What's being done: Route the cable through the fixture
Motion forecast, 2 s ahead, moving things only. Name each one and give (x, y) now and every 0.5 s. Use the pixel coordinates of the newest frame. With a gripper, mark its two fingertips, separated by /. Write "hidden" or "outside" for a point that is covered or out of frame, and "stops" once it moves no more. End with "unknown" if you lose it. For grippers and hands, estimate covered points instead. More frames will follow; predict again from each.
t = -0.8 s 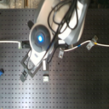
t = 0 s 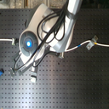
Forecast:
white cable: (54, 46) (54, 45) (54, 44) (54, 43) (53, 42)
robot's right gripper: (41, 50)/(42, 49) (40, 48)/(41, 48) (40, 45)/(41, 44) (40, 42)/(41, 41) (40, 41)/(41, 40)

